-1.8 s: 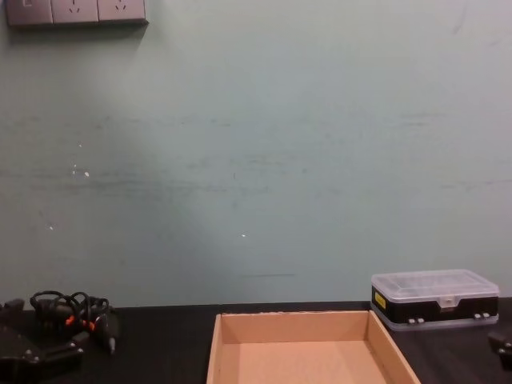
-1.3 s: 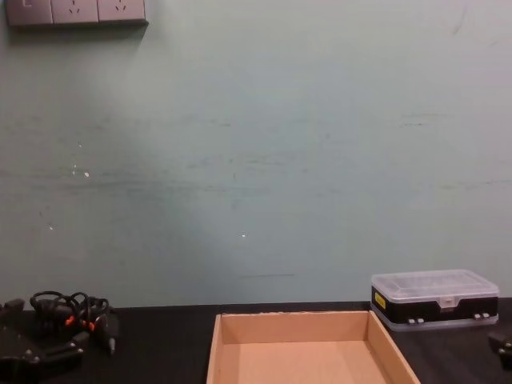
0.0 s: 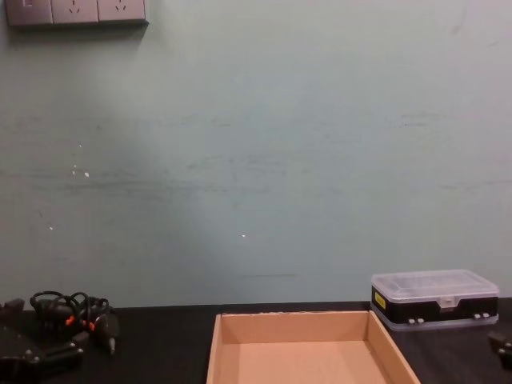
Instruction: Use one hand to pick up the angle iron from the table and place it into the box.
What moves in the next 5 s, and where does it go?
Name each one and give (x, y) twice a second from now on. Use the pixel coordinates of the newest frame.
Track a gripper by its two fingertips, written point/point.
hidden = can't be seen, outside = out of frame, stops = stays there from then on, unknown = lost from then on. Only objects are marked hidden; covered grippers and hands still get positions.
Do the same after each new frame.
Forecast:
robot's right gripper: (496, 342)/outside (505, 334)/outside outside outside outside outside outside outside outside outside outside

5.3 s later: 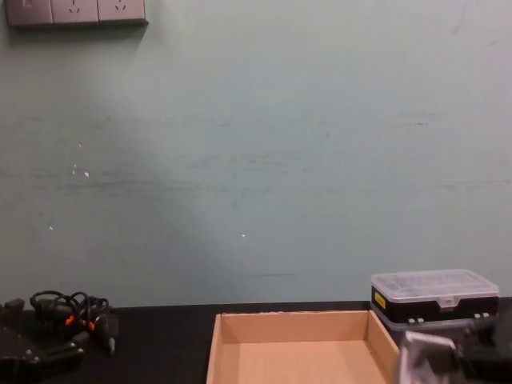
silver angle iron: (426, 366) (375, 321) (368, 339) (362, 365) (357, 372) stops
robot's right gripper: (433, 357)/(436, 349) (381, 306)/(386, 300) (375, 327)/(380, 321) (367, 356)/(372, 350) (359, 360)/(374, 343) (353, 347)/(385, 313) (361, 341)/(383, 291) outside/(358, 347) outside outside outside

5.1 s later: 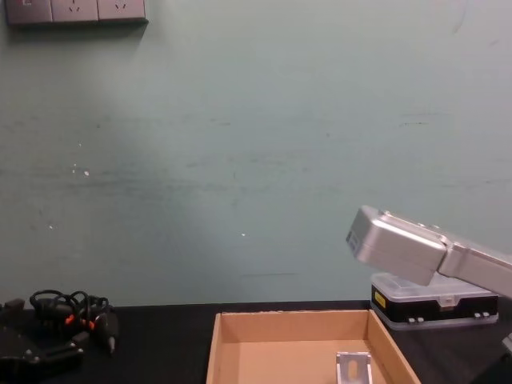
silver angle iron: hidden hidden hidden hidden (310, 333) (302, 348) (294, 363) (297, 373) stops
robot's right gripper: outside outside outside outside (316, 306)/(320, 302) (301, 326)/(305, 323) (302, 353)/(307, 350) (302, 365)/(313, 356) (292, 356)/(325, 331) (294, 341)/(341, 305) (297, 368)/(346, 325)

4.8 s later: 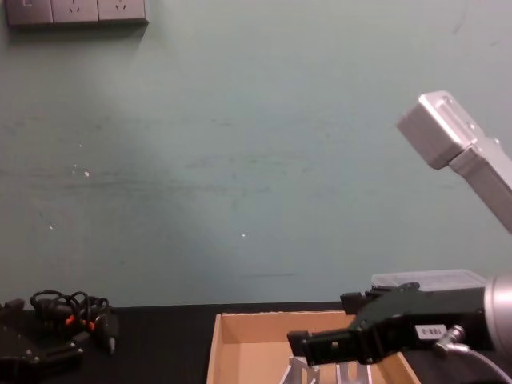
silver angle iron: hidden hidden hidden hidden hidden hidden hidden hidden hidden (233, 358) (247, 329)
robot's right gripper: (294, 348)/(344, 308) outside/(329, 368) outside outside outside outside outside outside outside (230, 378)/(238, 369) (238, 324)/(245, 317)

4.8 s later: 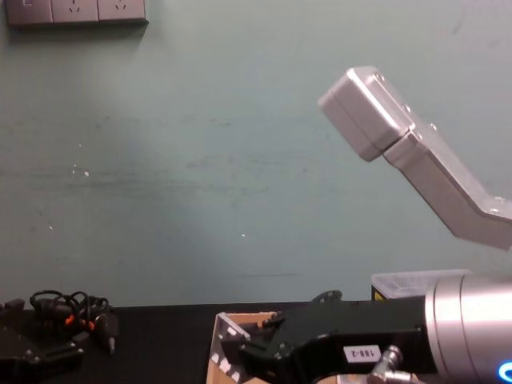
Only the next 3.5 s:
silver angle iron: (234, 349) (266, 298) (310, 295) (310, 311) (311, 330) (313, 355) stops
robot's right gripper: (229, 349)/(237, 341) (262, 297)/(269, 291) (305, 293)/(312, 289) (307, 310)/(313, 306) (304, 326)/(310, 322) (302, 333)/(315, 325) (301, 324)/(336, 303) (352, 314)/(404, 286)

